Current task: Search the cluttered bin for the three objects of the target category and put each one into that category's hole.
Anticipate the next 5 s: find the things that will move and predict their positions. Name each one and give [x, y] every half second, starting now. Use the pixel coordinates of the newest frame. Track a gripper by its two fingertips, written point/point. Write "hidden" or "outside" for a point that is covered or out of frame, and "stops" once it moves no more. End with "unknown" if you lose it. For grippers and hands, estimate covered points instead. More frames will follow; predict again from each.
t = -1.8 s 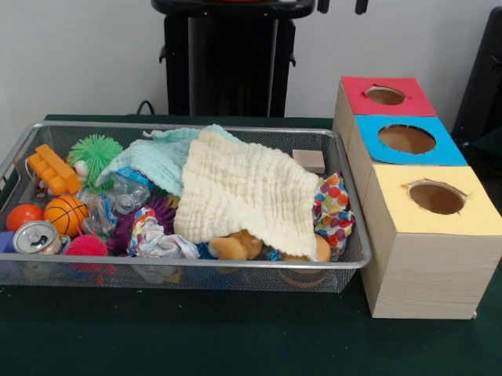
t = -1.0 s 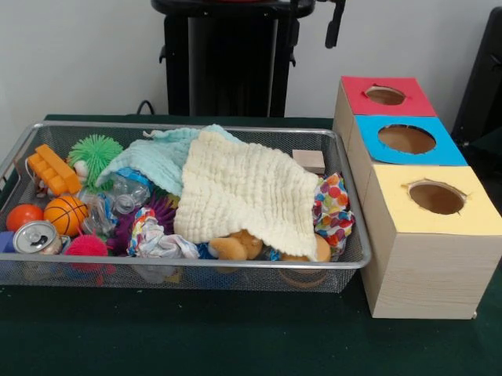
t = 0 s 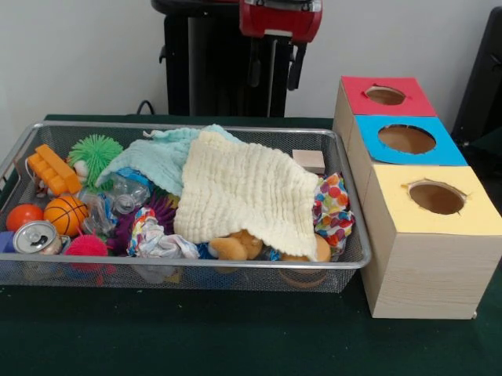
gripper: [282, 87]/[253, 84] [257, 104]/[228, 101] [254, 114]/[224, 110] [269, 127]/[239, 125] [275, 147]/[246, 145] [278, 162]/[249, 161] [276, 182]/[247, 181] [276, 194]/[246, 193] [267, 206]/[236, 205] [254, 225]/[221, 224] [256, 251]/[225, 250]

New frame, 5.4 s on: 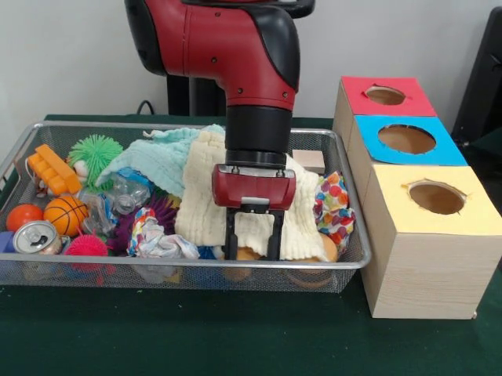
cream cloth: [247, 198] [246, 196] [244, 196] [244, 197] [244, 198] [244, 198] [244, 199] [243, 194] [245, 182] [249, 160] [258, 129]
brown plush bear: [242, 258] [239, 248] [234, 248] [233, 251] [232, 255] [232, 256] [231, 255] [229, 244] [232, 212] [234, 174] [241, 126]
gripper: [263, 261]/[233, 260] [256, 247]/[226, 245] [249, 246]/[220, 244] [249, 251]/[219, 249] [247, 256]/[217, 252] [236, 256]/[226, 254] [230, 254]/[230, 254] [227, 241]/[227, 241] [229, 204]/[229, 204] [234, 164]/[234, 164] [237, 114]/[237, 114]

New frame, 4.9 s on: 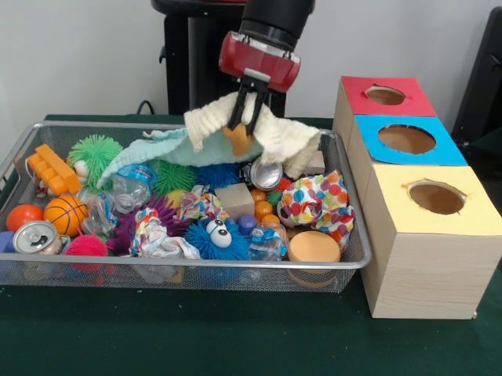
cream cloth: [257, 134] [259, 107] [255, 72] [229, 65] [219, 134] [217, 147] stops
brown plush bear: [238, 138] [251, 79] [249, 41] [220, 35] [184, 154] [177, 178] stops
mint green cloth: [183, 150] [188, 157] [190, 156] [190, 157] stops
gripper: [236, 131]/[236, 131] [250, 68]/[250, 68] [248, 32]/[248, 32] [223, 22]/[223, 22] [201, 39]/[170, 23] [218, 42]/[186, 25] [227, 51]/[195, 35] [222, 73]/[189, 58] [214, 104]/[183, 91] [212, 127]/[182, 115] [212, 148]/[183, 138]

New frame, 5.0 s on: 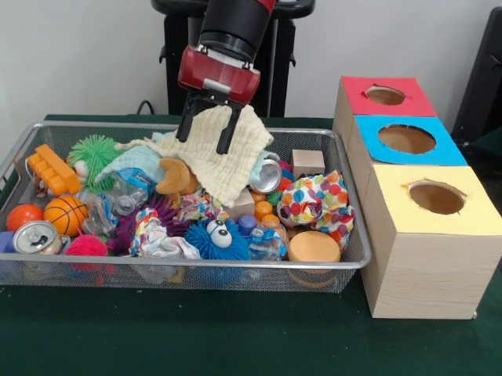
cream cloth: [217, 147] [217, 147] [217, 147] [217, 149] [217, 149] [218, 151] [219, 152] [217, 149] [215, 146] [211, 145] [207, 145]
brown plush bear: [177, 178] [177, 178] [177, 182] [177, 186] [177, 186] [182, 185] [183, 183] [177, 177] [174, 172] [168, 172] [164, 174]
gripper: [211, 150]/[182, 140] [199, 164]/[171, 155] [193, 176]/[166, 167] [194, 184]/[166, 175] [195, 184]/[168, 173] [202, 183]/[176, 169] [199, 184]/[175, 169] [189, 174]/[165, 159] [184, 171]/[161, 156] [180, 171]/[157, 155] [169, 167]/[163, 163]

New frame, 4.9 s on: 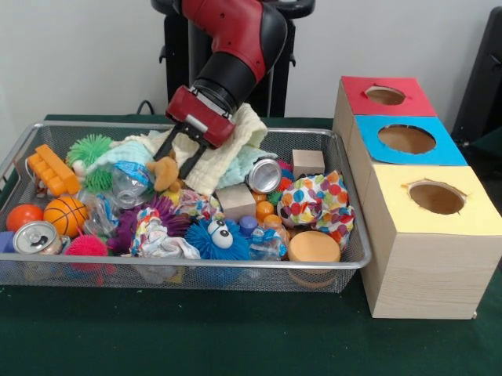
cream cloth: [207, 145] [204, 145] [209, 146] [219, 143] [226, 137] [235, 118] [229, 103] [232, 136] [234, 153] [234, 157] [234, 157]
brown plush bear: [165, 174] [162, 175] [170, 174] [190, 156] [228, 131] [245, 99] [230, 67] [221, 126] [238, 192] [248, 216] [248, 216]
gripper: [177, 172]/[155, 157] [163, 165]/[163, 165] [171, 163]/[171, 163] [188, 146]/[188, 146] [228, 119]/[228, 119] [243, 84]/[243, 84] [230, 49]/[230, 49] [226, 46]/[215, 38] [226, 52]/[200, 33] [216, 54]/[191, 35] [217, 81]/[190, 64]

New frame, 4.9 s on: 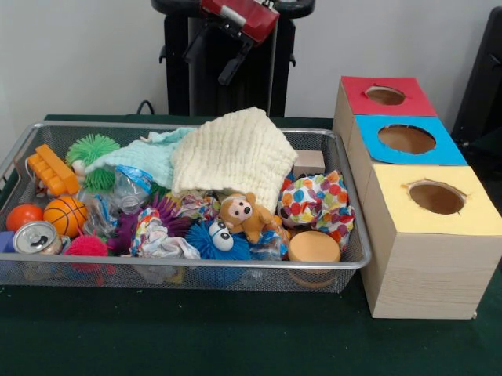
cream cloth: [234, 157] [234, 157] [234, 157] [234, 157] [234, 157] [234, 157] [234, 158] [233, 161] [233, 163] [235, 166] [237, 167]
brown plush bear: [248, 216] [248, 216] [248, 216] [248, 216] [248, 216] [248, 216] [248, 216] [239, 217] [234, 219] [241, 221] [246, 222]
gripper: [215, 74]/[189, 57] [237, 111]/[208, 99] [271, 128]/[240, 120] [295, 145]/[262, 139] [292, 173]/[259, 168] [273, 191]/[240, 187] [268, 194]/[237, 189] [241, 205]/[212, 200] [230, 214]/[202, 211] [241, 219]/[214, 216] [234, 222]/[234, 222]

